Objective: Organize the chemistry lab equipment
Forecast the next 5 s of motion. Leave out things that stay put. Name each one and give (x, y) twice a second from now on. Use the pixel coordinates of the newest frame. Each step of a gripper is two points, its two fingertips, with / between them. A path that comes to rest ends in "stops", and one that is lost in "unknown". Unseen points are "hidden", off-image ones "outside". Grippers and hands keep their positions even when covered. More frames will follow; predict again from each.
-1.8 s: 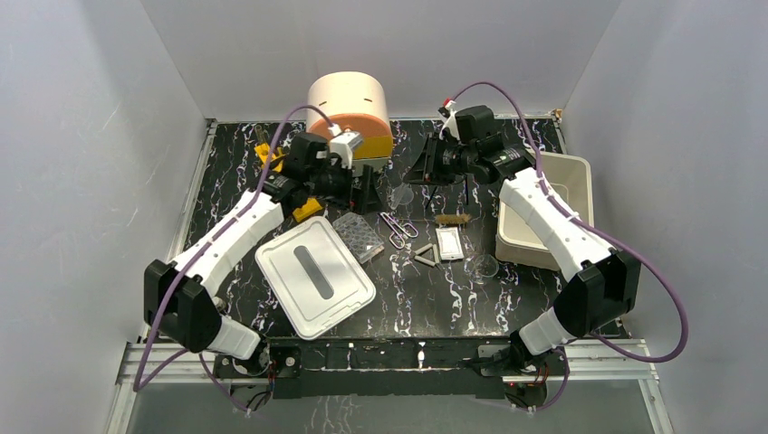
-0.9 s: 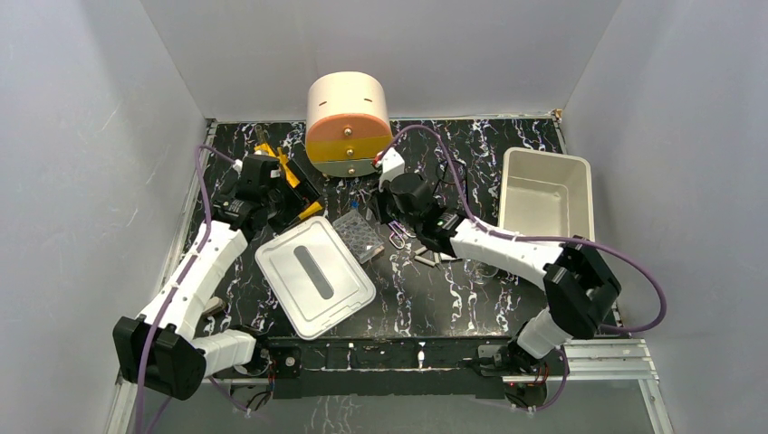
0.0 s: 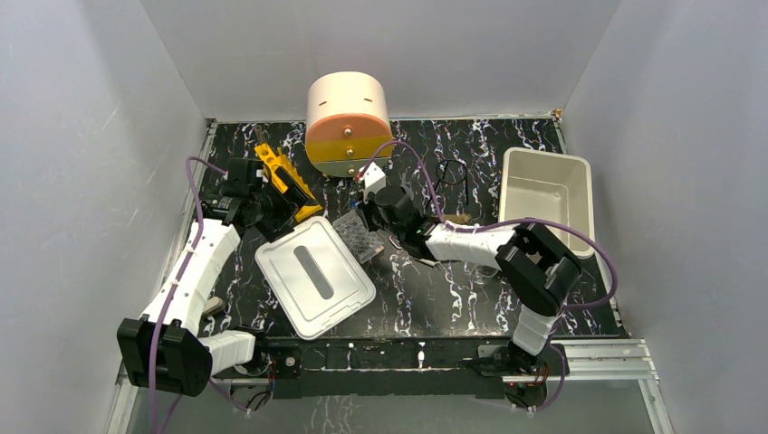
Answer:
robot's left gripper: (292, 228)/(315, 203) (291, 228)/(314, 203) (292, 228)/(314, 204) (291, 228)/(314, 204) (290, 227)/(313, 204) (290, 227)/(313, 204) (290, 226)/(313, 203) (285, 215)/(312, 194) (294, 195)/(319, 177) (304, 194)/(326, 175) (303, 194)/(325, 176)
robot's right gripper: (358, 208)/(361, 206) (358, 207)/(361, 205) (358, 210)/(361, 209) (356, 211)/(359, 209) (356, 211)/(359, 209) (353, 210)/(357, 207) (348, 218)/(369, 205) (368, 194)/(394, 184) (425, 206)/(454, 201) (443, 179)/(471, 180) (461, 179)/(472, 179)

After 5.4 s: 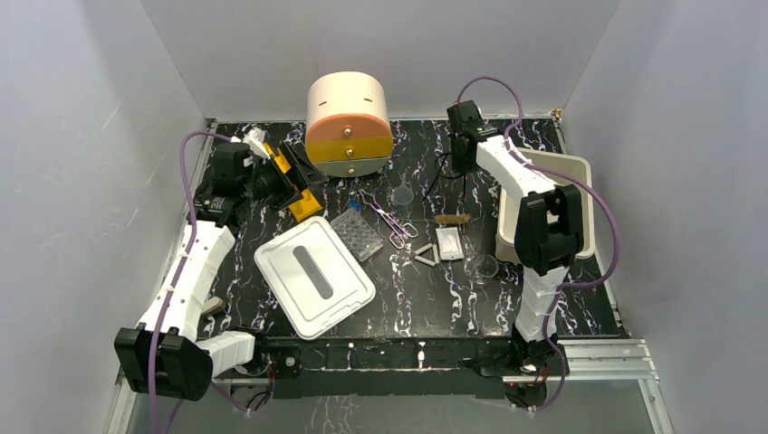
black wire tripod stand: (449, 176) (465, 128) hidden (528, 187) (505, 170) (501, 169) (499, 168) stops
beige plastic bin: (545, 206) (544, 207) (544, 207) (544, 207) (507, 195) (499, 188) (495, 183) stops
brown bristle brush: (446, 219) (446, 219) (446, 219) (446, 219) (437, 216) (432, 206) (428, 199) stops
robot's left gripper: (302, 194)/(325, 176) (298, 190)/(322, 173) (303, 193)/(328, 177) (312, 205)/(338, 192) (316, 196)/(343, 185) (322, 189)/(348, 180) (322, 188)/(349, 179) (322, 188)/(349, 180) (316, 189)/(344, 181) stops
robot's right gripper: (464, 171)/(466, 171) (489, 124)/(490, 124) (553, 146)/(555, 146) (555, 186)/(557, 186) (524, 168)/(525, 168) (522, 166)/(523, 166) (516, 164)/(517, 164) (503, 157)/(526, 159) (503, 146)/(536, 152) (489, 247)/(528, 254) (472, 260)/(506, 271)

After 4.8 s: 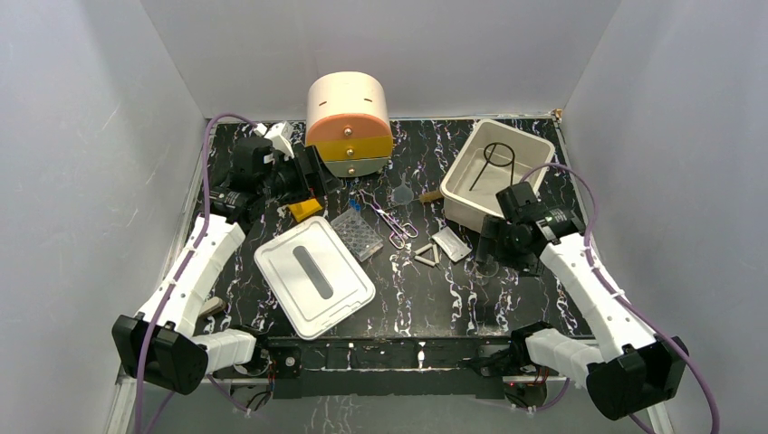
clear glass beaker: (485, 267) (485, 267) (484, 269) (471, 248) (462, 182) (476, 174) (473, 191) (469, 194) (468, 194) (468, 194) hidden
robot's left gripper: (312, 190)/(341, 183) (314, 190)/(343, 182) (314, 190)/(343, 182) (313, 189)/(342, 181) (315, 188)/(344, 180) (316, 185)/(346, 178) (317, 172)/(348, 166) (320, 171)/(350, 165) (323, 169)/(353, 164) (323, 175)/(353, 169) (320, 183)/(349, 177)
robot's right gripper: (482, 264)/(519, 272) (471, 259)/(502, 269) (478, 261)/(499, 268) (466, 249)/(488, 256) (450, 174)/(471, 179) (475, 165)/(498, 169) (467, 190)/(487, 193) (459, 195)/(478, 198) (460, 181)/(487, 186) (433, 168)/(456, 167) (405, 210)/(424, 207)

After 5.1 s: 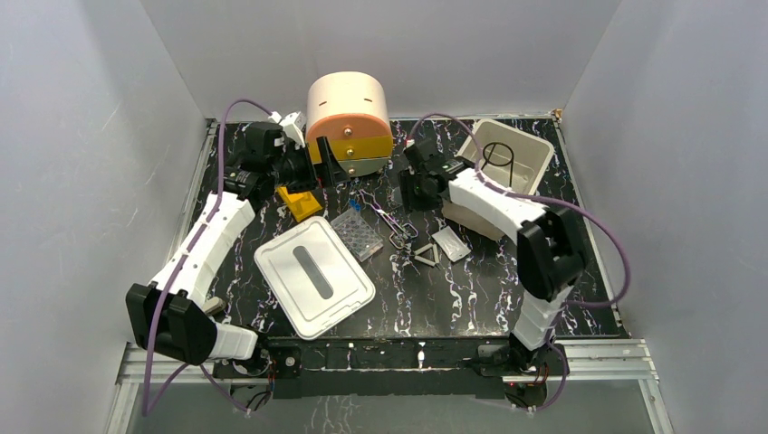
robot's right gripper: (406, 211)/(423, 208) (404, 206)/(423, 208) (395, 205)/(418, 210) (396, 200)/(417, 206) (408, 203)/(415, 205) (413, 204)/(413, 204) (414, 181)/(414, 181) (448, 145)/(448, 145) (518, 158)/(518, 158) (516, 194)/(516, 194) (509, 207)/(509, 207)

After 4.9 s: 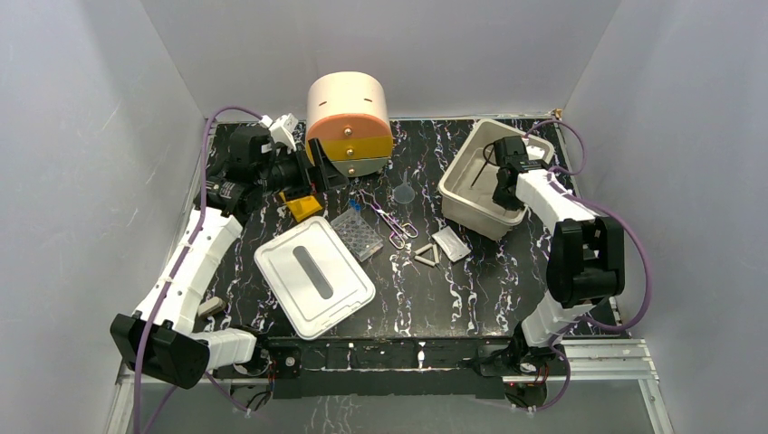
clear plastic funnel: (404, 192) (404, 192) (404, 192) (404, 192) (404, 192) (404, 191) (405, 183) (454, 140) hidden hidden hidden
robot's left gripper: (320, 188)/(348, 180) (319, 168)/(348, 156) (321, 161)/(349, 146) (307, 167)/(336, 151) (307, 172)/(337, 157) (306, 171)/(337, 158) (305, 170)/(337, 159) (305, 168)/(336, 156) (312, 172)/(342, 159) stops
robot's right gripper: (509, 207)/(510, 207) (508, 178)/(523, 184) (448, 157)/(471, 157) (407, 179)/(424, 176) (401, 173)/(412, 172) (403, 180)/(408, 179) (408, 177)/(409, 176) (456, 121)/(457, 121) (486, 172)/(487, 173) (471, 178)/(473, 178) (472, 174)/(473, 174)

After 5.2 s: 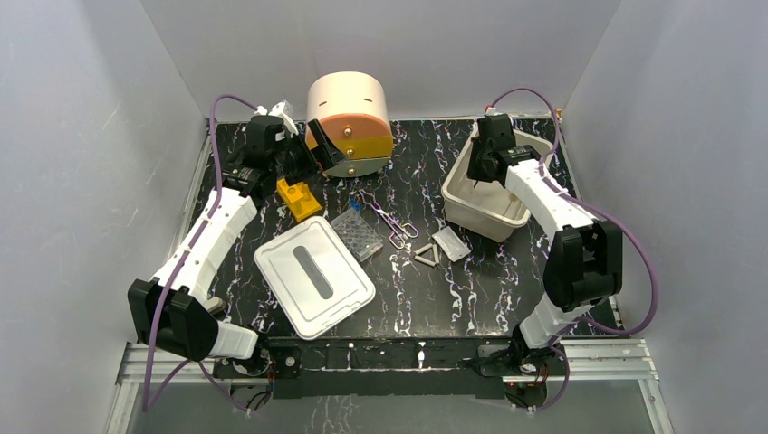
metal crucible tongs: (390, 221) (390, 221) (390, 221) (390, 221) (390, 221) (390, 221) (390, 221) (389, 221) (389, 221) (396, 215) (400, 206)
robot's left gripper: (316, 170)/(345, 156) (316, 172)/(345, 158) (317, 172)/(346, 159) (316, 172)/(345, 160) (306, 173)/(337, 160) (284, 175)/(317, 158) (287, 173)/(320, 156) (290, 172)/(323, 156) (293, 171)/(326, 155) (299, 168)/(331, 154) (318, 161)/(348, 152)
robot's right gripper: (473, 174)/(474, 175) (494, 171)/(495, 171) (502, 198)/(504, 198) (492, 192)/(510, 196) (447, 157)/(469, 156) (390, 207)/(407, 200) (382, 219)/(397, 211) (378, 216)/(387, 211) (381, 213)/(383, 211) (387, 206)/(389, 204) (394, 185)/(396, 184)

